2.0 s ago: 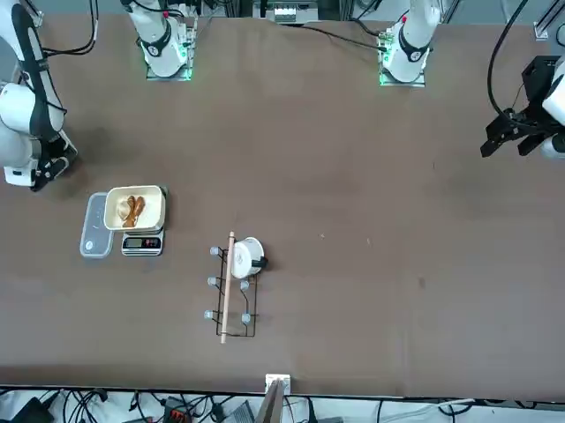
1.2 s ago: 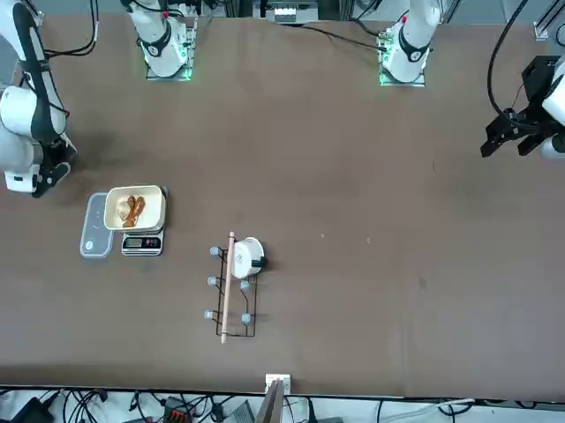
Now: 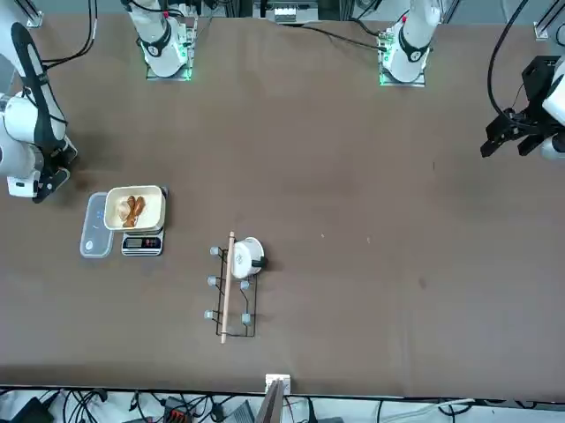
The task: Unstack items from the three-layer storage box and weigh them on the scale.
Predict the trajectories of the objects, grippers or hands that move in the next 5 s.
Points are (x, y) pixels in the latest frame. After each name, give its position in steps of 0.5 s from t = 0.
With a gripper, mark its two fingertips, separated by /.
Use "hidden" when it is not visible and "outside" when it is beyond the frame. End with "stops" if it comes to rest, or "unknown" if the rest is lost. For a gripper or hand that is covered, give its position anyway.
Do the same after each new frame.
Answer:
left gripper: (69, 160)/(56, 169) (67, 161)/(57, 168) (65, 163)/(59, 168) (65, 163)/(59, 168) (65, 164)/(60, 168) (73, 171)/(67, 176) (79, 180)/(74, 185) (81, 181)/(72, 186) (81, 178)/(69, 185) (79, 175)/(66, 183) (77, 172)/(64, 181)

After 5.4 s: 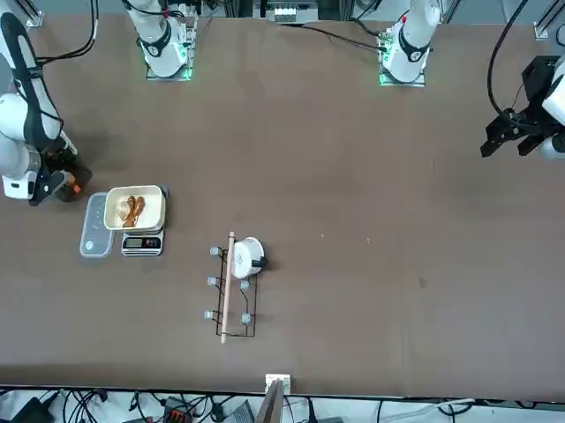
golden fried food piece: (68, 177) (68, 177) (67, 177) (67, 177) (76, 179) (84, 181) (98, 189) (117, 201) (142, 209) (153, 212) (155, 212)
left gripper: (76, 170)/(62, 180) (75, 171)/(63, 179) (74, 172)/(64, 179) (73, 173)/(64, 179) (84, 174)/(76, 179) (94, 175)/(88, 180) (107, 181)/(102, 186) (121, 192)/(120, 198) (104, 186)/(100, 191) (87, 180)/(81, 186) (90, 183)/(84, 188)

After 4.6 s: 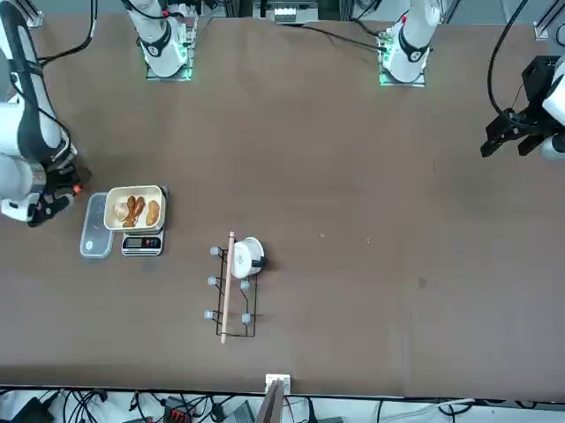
dark translucent drawer with orange handle: (64, 171) (64, 171) (62, 168) (55, 158) (48, 148) stops
left gripper: (83, 179)/(76, 185) (93, 184)/(87, 189) (83, 181)/(77, 186) (75, 172)/(69, 177) (66, 163)/(60, 168) (66, 163)/(60, 168) (67, 161)/(61, 167) (73, 163)/(68, 169) (70, 169)/(66, 174) (70, 165)/(67, 170) (66, 159)/(64, 165)

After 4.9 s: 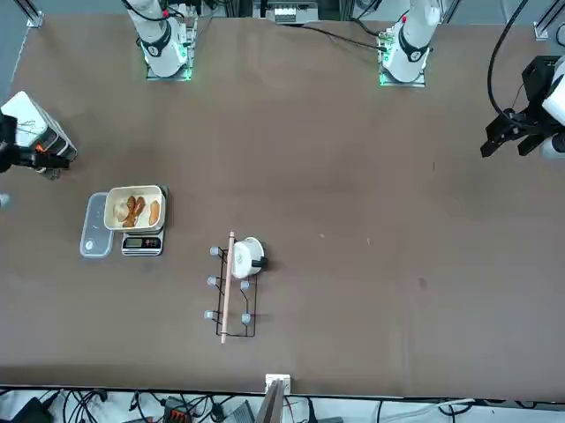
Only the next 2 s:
left gripper: (70, 161)/(68, 167) (56, 153)/(54, 160) (70, 156)/(66, 161) (82, 145)/(60, 148) (91, 137)/(56, 137)

